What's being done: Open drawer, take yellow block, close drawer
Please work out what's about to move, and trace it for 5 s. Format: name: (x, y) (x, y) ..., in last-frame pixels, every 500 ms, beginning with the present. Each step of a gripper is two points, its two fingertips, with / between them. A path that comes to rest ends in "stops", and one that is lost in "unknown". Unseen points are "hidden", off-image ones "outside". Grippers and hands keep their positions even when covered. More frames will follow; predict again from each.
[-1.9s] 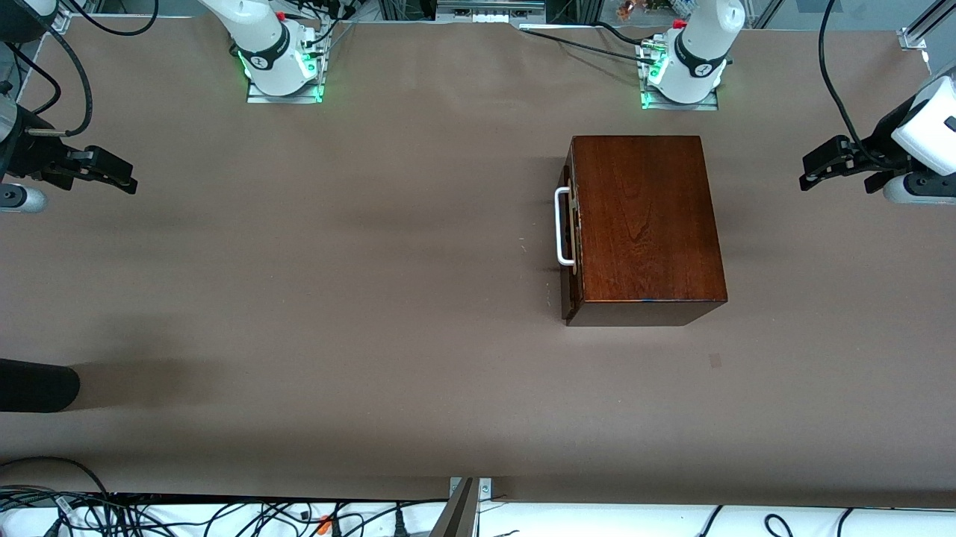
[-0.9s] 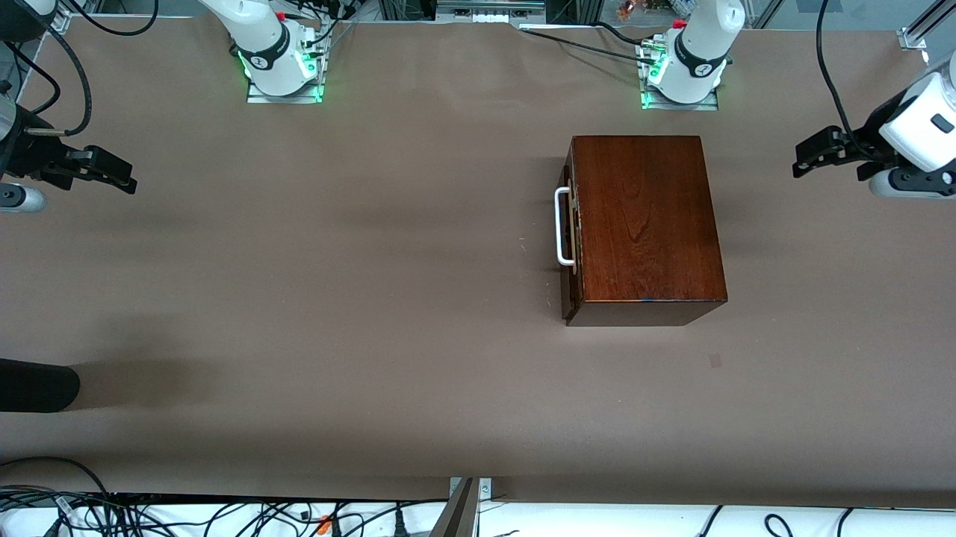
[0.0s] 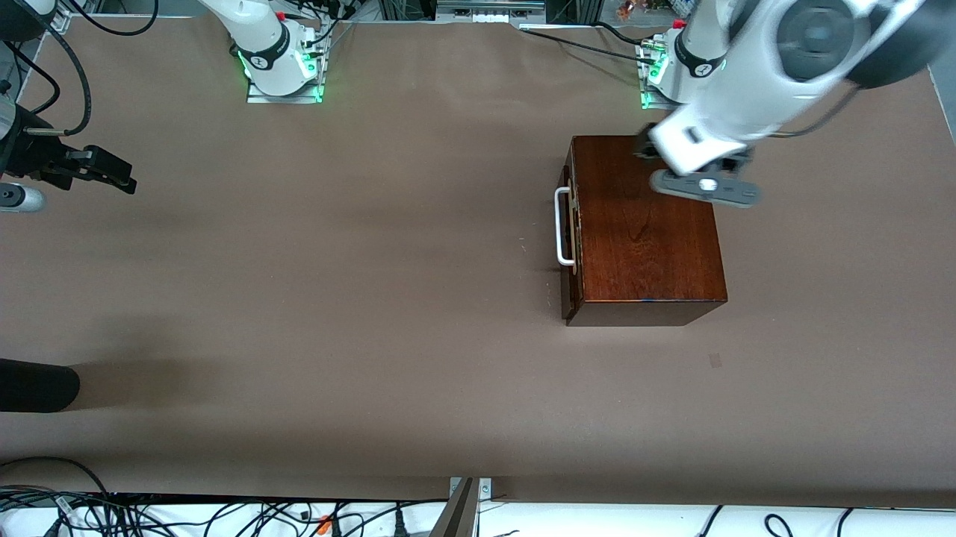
robot's left gripper: (645, 159)/(700, 169) (539, 172)/(589, 179) (517, 193)/(561, 201) (523, 207)/(565, 214) (526, 215)/(567, 222) (526, 219)/(567, 226) (526, 220)/(567, 226) (526, 215)/(567, 221) stops

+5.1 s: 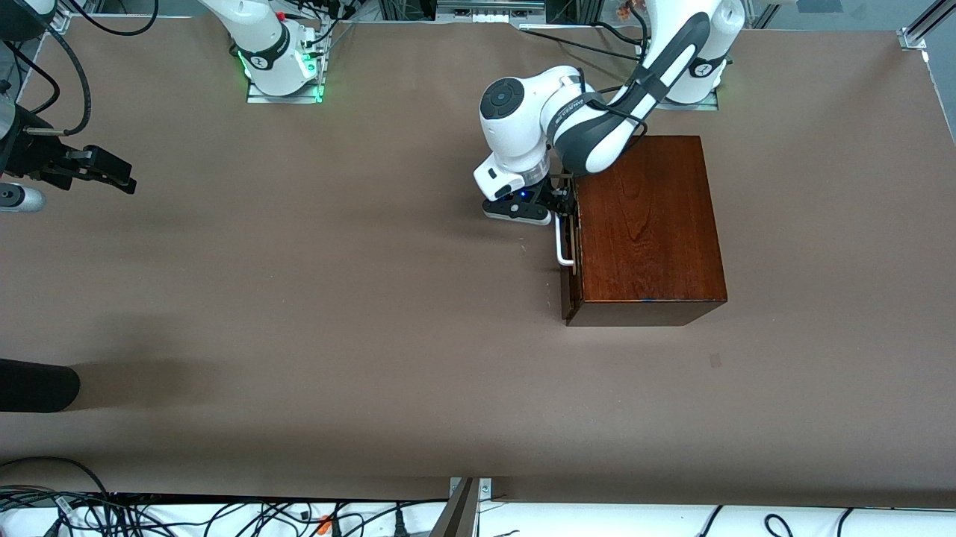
wooden drawer with white handle: (568, 230) (568, 230) (565, 230) (560, 230) (556, 230) stops
yellow block: hidden hidden hidden (578, 207) (566, 207) (556, 207) stops
robot's left gripper: (521, 212)/(561, 218) (519, 214)/(559, 219) (510, 216)/(550, 220) (500, 216)/(540, 220) (487, 216)/(526, 221) (475, 213)/(515, 219) (470, 214)/(510, 220) (481, 207)/(523, 209) (546, 198)/(599, 200) (674, 215)/(733, 223) (751, 203)/(809, 217)
robot's right gripper: (71, 184)/(130, 188) (71, 184)/(130, 188) (71, 184)/(130, 188) (71, 184)/(130, 188) (71, 184)/(130, 188) (71, 184)/(130, 188) (71, 184)/(130, 188) (71, 184)/(130, 188) (101, 183)/(161, 185) (243, 142)/(298, 157) (405, 125)/(438, 158)

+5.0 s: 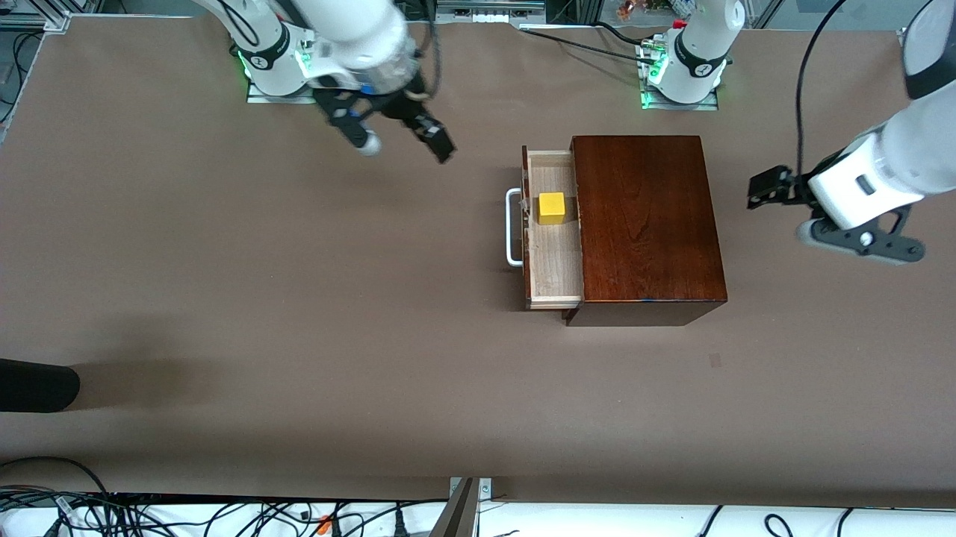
yellow block: (551, 207) (551, 207) (551, 207) (551, 207) (551, 207) (551, 207) (551, 207) (515, 190) (408, 212) (299, 250) (221, 274)
robot's left gripper: (752, 202)/(811, 216) (797, 171)/(857, 181) (788, 166)/(848, 168) (797, 168)/(856, 169) (797, 170)/(857, 172) (798, 170)/(857, 172) (798, 170)/(858, 172) (798, 170)/(858, 172) (791, 169)/(851, 172) (681, 155)/(736, 172) (577, 159)/(616, 196)
robot's right gripper: (409, 125)/(442, 159) (502, 124)/(513, 169) (541, 148)/(542, 191) (548, 173)/(549, 213) (546, 186)/(546, 224) (548, 189)/(549, 225) (550, 198)/(550, 220) (532, 176)/(532, 203) (402, 203)/(417, 229) (246, 250)/(271, 264) (172, 277)/(197, 283)

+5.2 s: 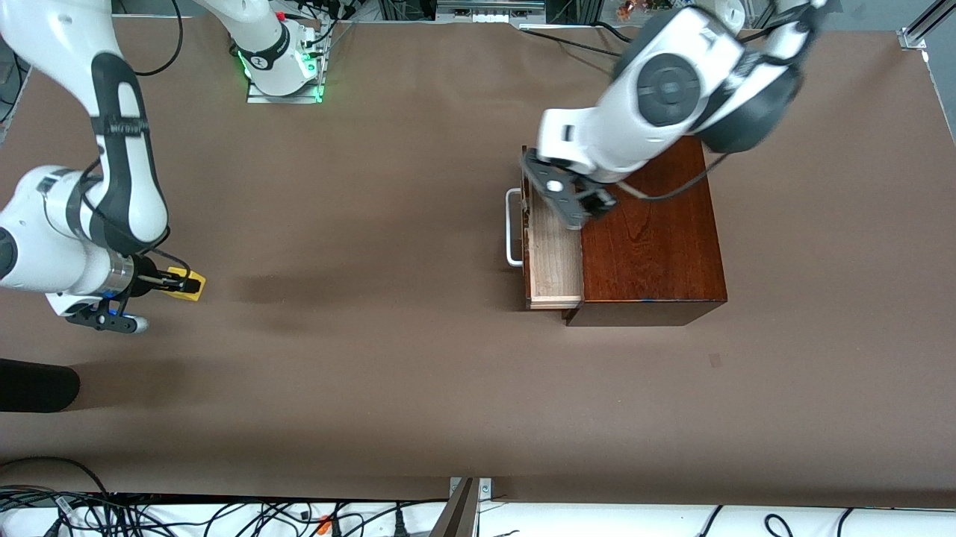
yellow block: (185, 285) (186, 297) (184, 301) stops
robot's left gripper: (550, 166)/(580, 208) (485, 173)/(496, 216) (489, 201)/(491, 241) (496, 207)/(496, 247) (513, 207)/(514, 247) (530, 210)/(533, 250) (544, 210)/(549, 251) (546, 210)/(550, 251) (540, 212)/(549, 254) (567, 189)/(592, 232) (651, 190)/(697, 224)
robot's right gripper: (171, 281)/(195, 286) (174, 295)/(196, 298) (173, 298)/(195, 299) (169, 302)/(192, 302) (168, 303)/(191, 304) (160, 304)/(193, 304) (127, 291)/(170, 290) (106, 220)/(157, 219) (92, 180)/(149, 181) stops

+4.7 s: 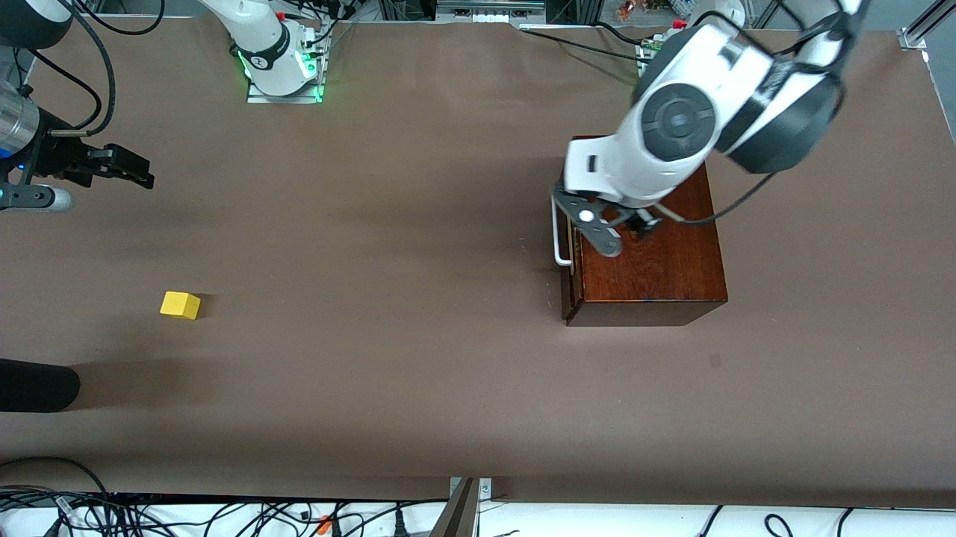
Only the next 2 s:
robot's left gripper: (592, 186)/(627, 225) (710, 188)/(765, 217) (788, 191)/(852, 203) (814, 183)/(877, 188) (816, 181)/(878, 184)

